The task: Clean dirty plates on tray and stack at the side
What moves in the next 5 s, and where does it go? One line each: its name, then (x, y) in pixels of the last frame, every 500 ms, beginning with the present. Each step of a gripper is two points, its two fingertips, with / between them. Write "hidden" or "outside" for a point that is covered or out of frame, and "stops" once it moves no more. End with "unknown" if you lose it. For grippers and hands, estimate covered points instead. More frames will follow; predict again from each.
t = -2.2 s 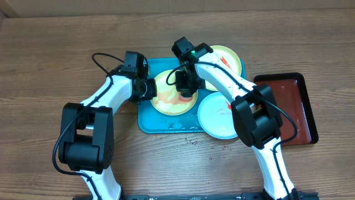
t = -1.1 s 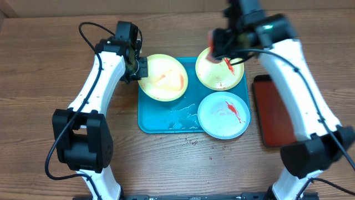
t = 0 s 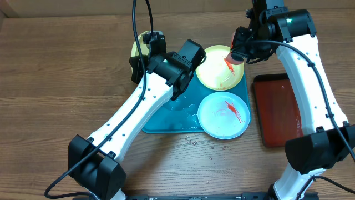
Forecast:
yellow plate: (145, 56) (144, 52) (144, 53) (133, 70) (112, 81) (105, 87) stops
robot's left gripper: (130, 61)/(130, 61) (124, 54)/(124, 54) (132, 58)/(132, 58) (110, 74)/(111, 74) (85, 89)/(86, 89) (83, 100)/(85, 99) (96, 99)/(104, 95) (156, 65)/(169, 62) (196, 74)/(203, 72) (192, 73)/(199, 71) (193, 71)/(198, 70)

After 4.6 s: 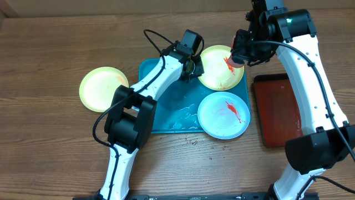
yellow plate: (220, 68) (221, 68) (223, 68) (206, 75) (189, 83) (183, 86) (183, 86) (183, 86) (183, 86) (183, 86) (175, 85)
pink sponge: (235, 55) (235, 55) (235, 55) (229, 58) (222, 60) (219, 61) (218, 62) (218, 62) (217, 62) (217, 62) (210, 62)
robot's left gripper: (191, 72)/(198, 70) (194, 71)/(199, 69) (198, 71)/(198, 71) (167, 72)/(167, 72) (157, 83)/(162, 83) (155, 86)/(159, 85) (151, 70)/(156, 69) (157, 88)/(166, 86) (158, 84)/(164, 83) (161, 85)/(162, 84) (153, 88)/(153, 88)
robot's right gripper: (238, 55)/(238, 55) (238, 55)/(238, 55) (238, 55)/(238, 55) (238, 54)/(238, 54) (225, 62)/(225, 62) (219, 62)/(219, 62) (219, 62)/(219, 62) (219, 62)/(219, 62) (219, 62)/(219, 62) (219, 62)/(219, 62) (210, 62)/(210, 62)

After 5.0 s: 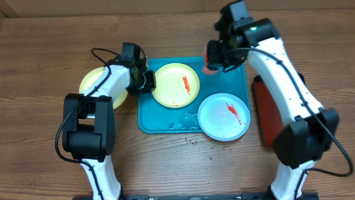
yellow plate: (175, 85) (174, 86) (174, 88) (173, 89) (174, 92) (175, 90) (174, 90) (174, 91) (174, 91) (174, 91) (174, 94)
pink sponge: (210, 62) (201, 74) (193, 86) (185, 93) (184, 98) (184, 90) (170, 93) (182, 94) (177, 88) (174, 86) (183, 94)
robot's right gripper: (210, 62)/(210, 62) (194, 73)/(194, 73) (190, 86)/(190, 86) (187, 90)/(187, 90) (178, 99)/(178, 99) (189, 89)/(189, 89) (168, 90)/(168, 90) (183, 96)/(183, 96) (183, 77)/(183, 77) (166, 88)/(166, 88) (191, 89)/(191, 89)

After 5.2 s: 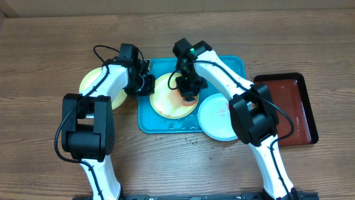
yellow plate: (174, 96) (174, 95) (175, 94) (175, 94) (179, 94) (182, 93) (181, 91) (165, 80) (159, 62) (149, 51) (144, 46)
pink sponge: (188, 98) (168, 97) (184, 88) (190, 93) (203, 78) (216, 63) (221, 59) (226, 60) (236, 60) stops
robot's left gripper: (153, 92)/(153, 92) (153, 92)/(153, 92) (153, 92)/(153, 92) (153, 92)/(153, 92) (152, 92)/(153, 92) (153, 93)/(162, 92) (162, 92)/(162, 92) (140, 72)/(140, 72) (139, 56)/(140, 56) (132, 50)/(132, 50) (131, 48)/(131, 48)
robot's right gripper: (189, 96)/(189, 96) (166, 90)/(166, 90) (193, 86)/(193, 86) (182, 94)/(182, 94) (173, 90)/(173, 90) (211, 57)/(211, 57) (224, 55)/(224, 55) (229, 55)/(229, 55) (239, 55)/(239, 55) stops

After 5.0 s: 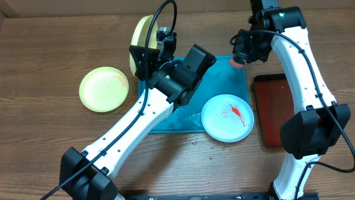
yellow plate: (144, 46) (148, 47) (138, 68) (100, 79) (102, 89) stops
light blue plate: (227, 118) (227, 118) (227, 118) (227, 118) (227, 118) (227, 118) (227, 118) (227, 118) (227, 118) (228, 115) (222, 104)
robot's left gripper: (131, 48)/(131, 48) (136, 51)/(136, 51) (108, 69)/(108, 69) (80, 92)/(80, 92) (79, 104)/(82, 101) (93, 84)/(102, 79) (172, 84)/(183, 82) (195, 104)/(206, 102) (202, 110)/(209, 109) (203, 109)/(204, 109) (200, 94)/(200, 94)

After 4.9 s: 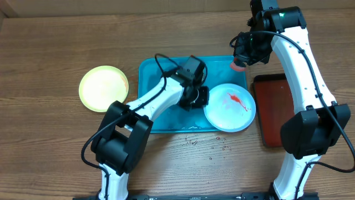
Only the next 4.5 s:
light blue plate: (230, 108) (193, 91) (189, 92) (188, 94) (187, 97) (188, 97) (187, 98) (187, 97) (189, 95) (189, 93)
pink sponge: (237, 65) (237, 66) (225, 69) (220, 68) (216, 67) (206, 88) (201, 100) (201, 103) (202, 102) (201, 92)
robot's left gripper: (204, 102)/(204, 102) (171, 80)/(171, 80) (156, 92)/(168, 92) (165, 101)/(170, 100) (164, 98)/(165, 98) (166, 96)/(166, 96) (164, 95)/(164, 95) (164, 95)/(164, 95) stops
robot's right gripper: (240, 59)/(240, 59) (238, 60)/(238, 60) (226, 63)/(227, 63) (222, 62)/(222, 62) (217, 62)/(217, 62) (205, 85)/(205, 85) (204, 100)/(204, 100) (189, 103)/(189, 103) (203, 103)/(203, 103) (208, 87)/(208, 87)

